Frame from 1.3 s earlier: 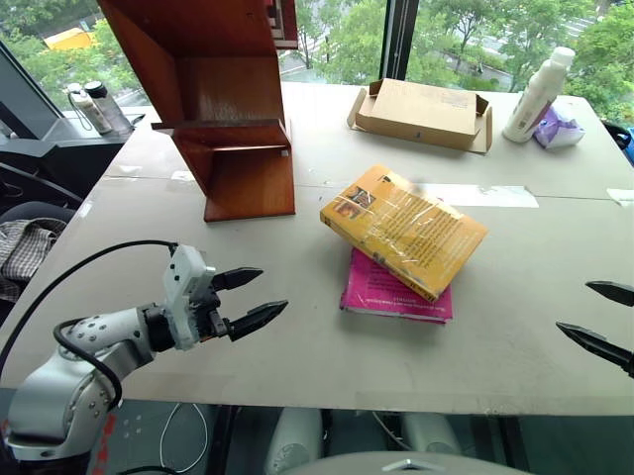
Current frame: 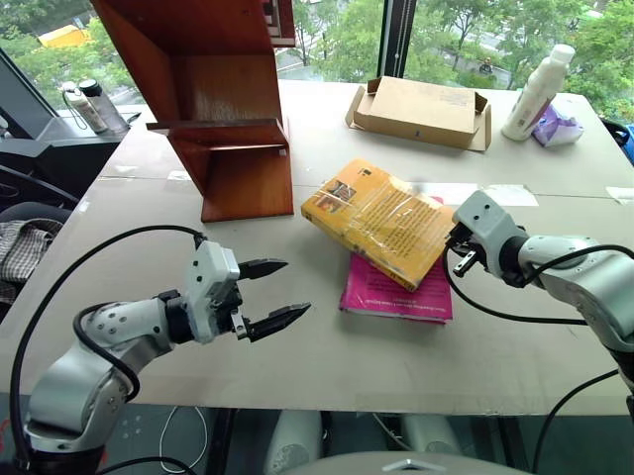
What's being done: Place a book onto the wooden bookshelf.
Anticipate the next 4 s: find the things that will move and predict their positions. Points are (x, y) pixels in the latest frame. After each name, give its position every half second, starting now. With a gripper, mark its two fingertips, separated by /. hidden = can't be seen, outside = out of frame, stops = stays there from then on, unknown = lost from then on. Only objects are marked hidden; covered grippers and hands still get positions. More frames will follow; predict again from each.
yellow book: (383, 221) (373, 218) (374, 217) (383, 217) (378, 92) (306, 50) (246, 86) (240, 103) (243, 104)
left gripper: (288, 263)/(311, 304) (313, 261)/(325, 268) (342, 244)/(346, 221) (356, 229)/(361, 209) (367, 110)/(375, 95) (305, 68)/(311, 49) (266, 101)/(268, 79) (284, 150)/(291, 151) (307, 206)/(325, 247)
right gripper: (436, 227)/(428, 244) (503, 242)/(482, 282) (530, 249)/(503, 308) (532, 253)/(499, 312) (571, 196)/(533, 249) (575, 147)/(538, 202) (559, 136)/(526, 194) (559, 133)/(528, 191) (566, 127)/(536, 184)

